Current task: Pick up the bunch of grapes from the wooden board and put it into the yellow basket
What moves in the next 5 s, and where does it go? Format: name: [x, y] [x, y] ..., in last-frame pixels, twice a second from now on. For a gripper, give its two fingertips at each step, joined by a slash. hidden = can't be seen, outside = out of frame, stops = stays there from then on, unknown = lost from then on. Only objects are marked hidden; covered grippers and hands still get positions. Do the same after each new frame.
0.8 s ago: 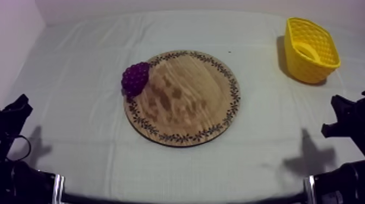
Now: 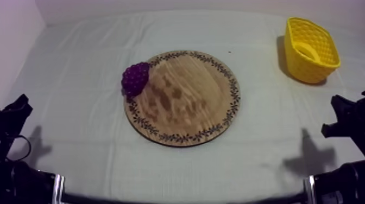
robot's right gripper: [337, 102]/[338, 102] [337, 102]/[337, 102] [351, 72]/[351, 72] [337, 7]/[337, 7] [253, 1]/[254, 1] [185, 32]/[186, 32] [167, 43]/[168, 43] [148, 43]/[149, 43] [127, 64]/[166, 62] [121, 73]/[159, 69] [122, 78]/[158, 74]

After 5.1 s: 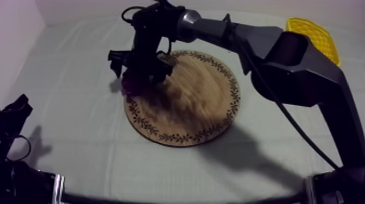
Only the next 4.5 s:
purple grape bunch: [135, 79] [137, 79] [151, 63] [230, 21] [286, 19] [315, 33] [311, 46] [300, 47] stops
robot's right gripper: [123, 79]/[159, 75] [129, 78]/[153, 75] [143, 59]/[168, 57] [217, 21]/[243, 23] [293, 8]/[315, 15] [305, 29]/[327, 37] [304, 27]/[334, 36] [327, 20]/[335, 22] [345, 59]/[346, 59] [326, 107]/[327, 107]

